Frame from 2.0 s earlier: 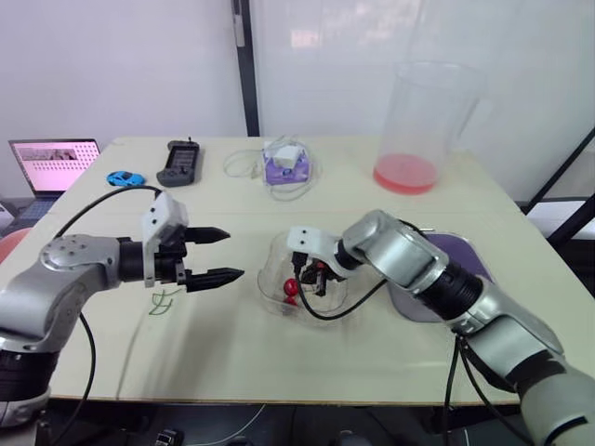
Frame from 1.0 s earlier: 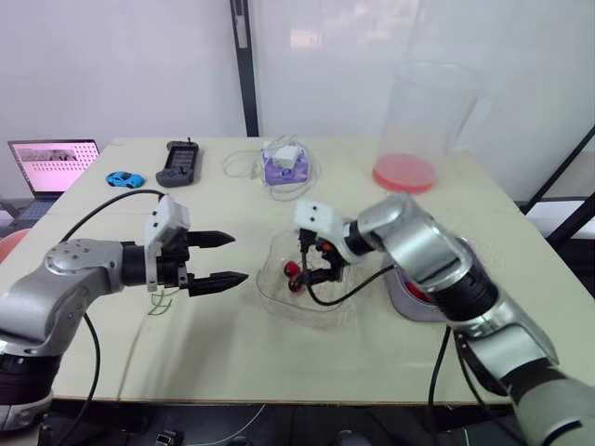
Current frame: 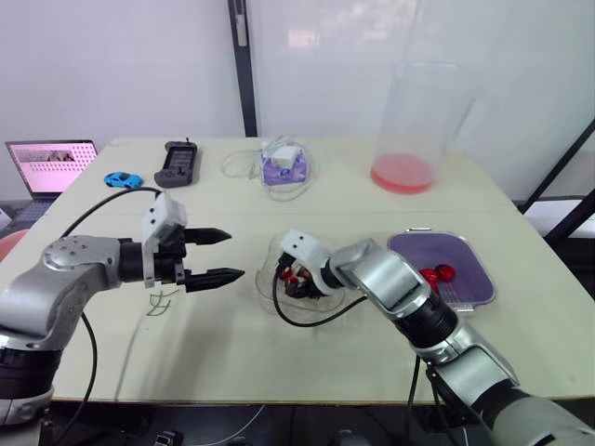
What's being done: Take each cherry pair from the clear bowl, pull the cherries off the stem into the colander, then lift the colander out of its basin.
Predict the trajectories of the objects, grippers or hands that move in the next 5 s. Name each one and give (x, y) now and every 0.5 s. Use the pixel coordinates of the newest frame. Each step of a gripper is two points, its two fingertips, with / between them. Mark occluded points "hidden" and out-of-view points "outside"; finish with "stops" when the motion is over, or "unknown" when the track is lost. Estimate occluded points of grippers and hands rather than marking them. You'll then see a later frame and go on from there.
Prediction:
red cherry: (286, 273) (282, 269) (291, 244) (289, 249) (285, 253) (286, 249) (286, 246) (285, 244) (292, 236) (296, 233) (296, 233)
red cherry: (293, 283) (295, 280) (310, 249) (312, 247) (306, 247) (307, 244) (308, 240) (308, 241) (315, 235) (318, 232) (316, 228)
green forked cherry stem: hidden hidden (298, 230) (293, 232) (287, 236) (288, 234) (288, 232) (287, 230) (292, 223) stops
red cherry: (444, 272) (442, 270) hidden hidden (444, 273) (446, 275) (449, 277) (450, 278) (453, 281) stops
left gripper: (232, 236)/(244, 271) (233, 236)/(246, 272) (241, 219)/(255, 249) (267, 206)/(279, 232) (291, 217)/(300, 242) (295, 217)/(302, 235) (299, 217)/(304, 228) (301, 222)/(303, 224) (307, 214)/(309, 217) stops
right gripper: (291, 273)/(285, 291) (293, 275)/(289, 283) (310, 245)/(311, 257) (309, 240)/(313, 254) (302, 239)/(306, 251) (303, 236)/(307, 248) (303, 233)/(308, 245) (304, 228)/(315, 248) (327, 212)/(325, 247) (326, 212)/(318, 243) (318, 219)/(311, 237)

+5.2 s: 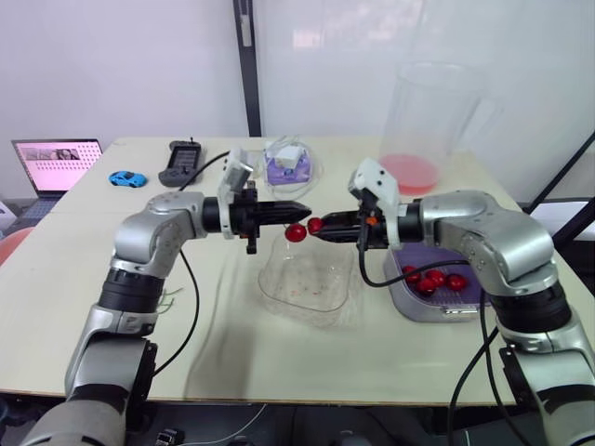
red cherry: (296, 232) (294, 227) (294, 224) (297, 222) (298, 220) (303, 213) (302, 214) (315, 233) (381, 244) (443, 254) (435, 260)
red cherry: (315, 226) (354, 232) (394, 246) (418, 260) (419, 259) (416, 256) stops
green forked cherry stem: (295, 219) (296, 216) (297, 214) (300, 211) (302, 203) (303, 200) (303, 201) (304, 201) (298, 204) (290, 207) (268, 214)
red cherry: (411, 274) (413, 274) (413, 273) (413, 274) (422, 279) (419, 279) stops
red cherry: (434, 278) (438, 277) (439, 277) (440, 282) (449, 290) (444, 290) stops
red cherry: (456, 282) (458, 282) (460, 282) (460, 284) (467, 290) hidden hidden hidden hidden (458, 285) (462, 286)
left gripper: (310, 210)/(311, 213) (307, 204)/(309, 207) (306, 200)/(308, 203) (309, 196)/(311, 199) (315, 187)/(317, 190) (314, 185)/(316, 188) (314, 185)/(316, 188) (311, 186)/(313, 188) (304, 189)/(306, 191) (295, 191)/(297, 194) (272, 198)/(274, 202)
right gripper: (318, 220)/(311, 233) (356, 225)/(349, 238) (398, 239)/(390, 251) (408, 233)/(400, 253) (305, 209)/(296, 246) (297, 199)/(283, 232) (299, 205)/(290, 219) (313, 225)/(303, 238) (380, 236)/(371, 249) (446, 238)/(436, 257) (428, 216)/(423, 253)

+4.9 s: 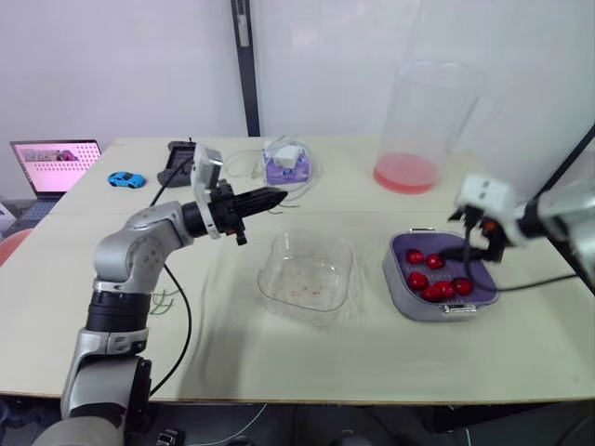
green forked cherry stem: (282, 206) (211, 244) (183, 273) (164, 291) stops
red cherry: (417, 281) (416, 281) (420, 282) (422, 283) (424, 282) (425, 281) (422, 282) (421, 285) (423, 290) stops
left gripper: (285, 190)/(287, 194) (217, 230)/(218, 233) (172, 264)/(187, 265) (137, 279)/(163, 280) (164, 220)/(186, 239) (277, 217)/(280, 253) (314, 218)/(312, 258) (317, 216)/(316, 257) (305, 216)/(310, 255) (305, 211)/(312, 251) (306, 202)/(315, 241)
right gripper: (447, 219)/(438, 254) (352, 202)/(363, 250) (340, 209)/(347, 257) (336, 214)/(340, 262) (358, 214)/(358, 258) (480, 266)/(461, 306) (526, 286)/(509, 333) (518, 289)/(505, 340) (471, 291)/(461, 327) (456, 303)/(452, 316) (455, 302)/(451, 314)

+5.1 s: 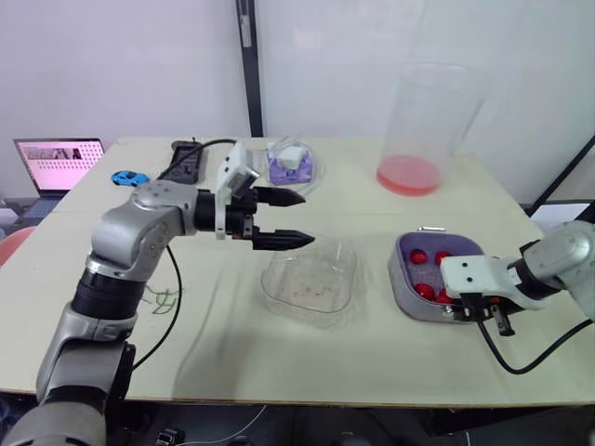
red cherry: (443, 259) (446, 258) (453, 249) (464, 239) (464, 223) (462, 206) (460, 190) hidden hidden hidden (369, 219)
red cherry: (418, 256) (422, 256) (429, 246) (439, 235) (443, 219) (445, 202) (446, 186) (374, 194) hidden hidden (355, 215)
purple colander: (447, 274) (449, 272) (456, 263) (463, 251) (461, 234) (457, 215) (453, 196) (378, 201) (358, 217) (356, 220) (354, 220)
red cherry: (424, 293) (428, 290) (434, 280) (443, 268) (442, 251) (439, 232) (436, 213) (370, 218) (354, 234) stops
red cherry: (446, 297) (449, 299) (458, 289) (468, 279) hidden hidden hidden hidden hidden hidden hidden
left gripper: (306, 201)/(315, 239) (308, 197)/(318, 236) (305, 196)/(316, 235) (303, 195)/(313, 233) (292, 197)/(304, 232) (279, 199)/(293, 231) (265, 202)/(283, 230) (216, 220)/(244, 244) (207, 228)/(236, 251) (215, 226)/(243, 249) (225, 211)/(248, 233)
right gripper: (455, 302)/(451, 313) (456, 300)/(452, 311) (465, 292)/(460, 302) (473, 282)/(468, 292) (471, 264)/(465, 274) (465, 244)/(459, 254) (459, 224)/(454, 234) (387, 219)/(382, 228) (369, 232)/(365, 241) (375, 204)/(380, 239) (426, 134)/(424, 172)

